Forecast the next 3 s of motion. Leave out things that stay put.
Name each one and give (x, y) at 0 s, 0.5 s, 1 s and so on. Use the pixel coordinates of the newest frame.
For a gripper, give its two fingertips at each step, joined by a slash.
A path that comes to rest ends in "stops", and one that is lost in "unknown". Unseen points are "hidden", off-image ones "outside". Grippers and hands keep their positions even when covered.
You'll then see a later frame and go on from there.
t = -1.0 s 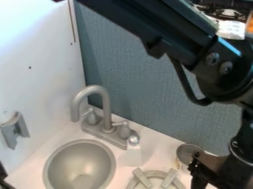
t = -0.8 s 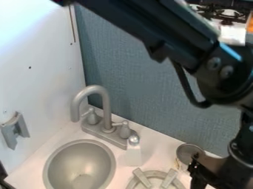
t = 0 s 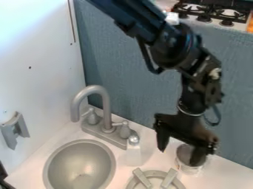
short tin can: (191, 159) (191, 159) (191, 159) (191, 159) (199, 164) (217, 176) (236, 188)
black robot gripper: (162, 152)/(193, 165) (160, 150)/(187, 159) (163, 152)/(188, 159) (165, 153)/(187, 159) (179, 160)/(200, 166) (205, 172)/(227, 177) (230, 185)/(252, 188)

